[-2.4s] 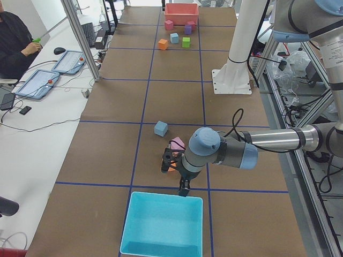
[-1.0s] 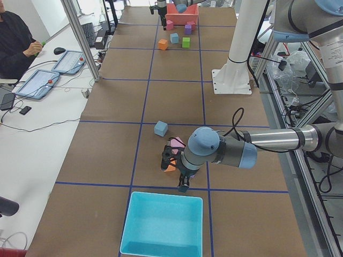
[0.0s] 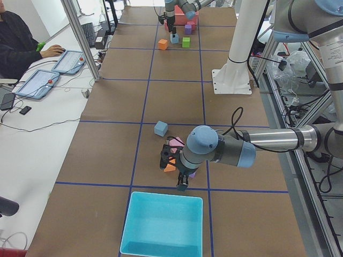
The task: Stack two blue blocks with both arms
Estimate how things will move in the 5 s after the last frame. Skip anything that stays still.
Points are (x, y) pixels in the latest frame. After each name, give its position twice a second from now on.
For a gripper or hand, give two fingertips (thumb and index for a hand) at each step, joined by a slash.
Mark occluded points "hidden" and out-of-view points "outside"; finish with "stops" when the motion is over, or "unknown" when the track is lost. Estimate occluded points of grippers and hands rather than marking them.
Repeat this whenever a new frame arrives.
light blue block: (174, 38) (174, 38) (174, 38) (174, 38) (174, 38) (170, 38) (169, 42) (173, 57) (175, 65) (176, 72) (177, 73)
robot's left gripper: (178, 186)/(181, 166) (178, 186)/(181, 165) (178, 186)/(181, 166) (178, 186)/(181, 166) (169, 177)/(171, 158) (151, 145)/(155, 129) (153, 127)/(158, 114) (154, 127)/(159, 115) (153, 130)/(158, 119) (156, 132)/(162, 121) (158, 133)/(163, 122)
robot's right gripper: (175, 37)/(171, 32) (176, 39)/(173, 34) (177, 40)/(174, 35) (177, 41)/(174, 37) (175, 40)/(173, 37) (169, 35)/(167, 33) (171, 47)/(171, 44) (174, 61)/(174, 57) (175, 71)/(176, 67) (177, 75)/(178, 70) (178, 76)/(179, 72)

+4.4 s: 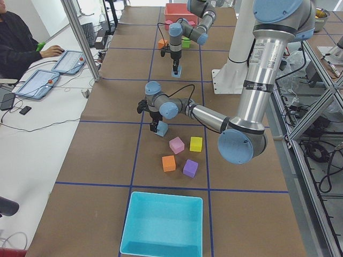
light blue block: (176, 71) (177, 73) (176, 75) (176, 77) stops
light blue block: (161, 128) (161, 128) (161, 128) (161, 128) (161, 126) (163, 119) (166, 100) (169, 80) (171, 68) (173, 69) (174, 70)
person's hand: (58, 48)/(64, 50) (58, 48)/(64, 50) (58, 48)/(64, 50) (58, 48)/(64, 50) (58, 48)/(64, 50) (58, 48)/(64, 50) (58, 48)/(65, 50) (58, 48)/(65, 50) (58, 48)/(65, 50) (62, 44)/(69, 47) (78, 34)/(84, 35)
robot's left gripper: (155, 132)/(160, 121) (158, 133)/(163, 122) (158, 133)/(164, 122) (158, 133)/(164, 123) (159, 133)/(163, 125) (160, 125)/(164, 118) (160, 91)/(162, 85) (169, 74)/(169, 68) (171, 72)/(171, 67) (172, 74)/(172, 69) (175, 75)/(175, 70)
robot's right gripper: (177, 74)/(178, 70) (178, 76)/(179, 71) (179, 78)/(180, 73) (178, 79)/(179, 75) (174, 77)/(176, 70) (166, 58)/(167, 52) (159, 35)/(158, 30) (154, 20)/(153, 15) (152, 10)/(150, 5) (152, 7)/(150, 2) (152, 7)/(151, 2)

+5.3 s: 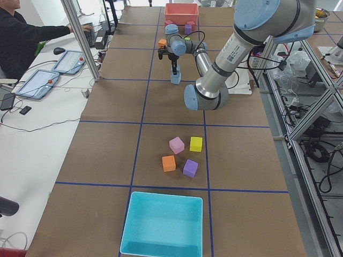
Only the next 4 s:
person's hand: (87, 27)/(93, 28) (71, 36)/(76, 37) (54, 44)/(59, 46) (46, 47)/(51, 49) (41, 48)/(44, 50) stops
robot's left gripper: (175, 75)/(175, 70) (175, 74)/(175, 67) (169, 70)/(170, 61) (151, 75)/(155, 64) (138, 119)/(144, 104) (151, 160)/(157, 141) (160, 171)/(163, 150) (152, 183)/(156, 162) (143, 193)/(147, 171)

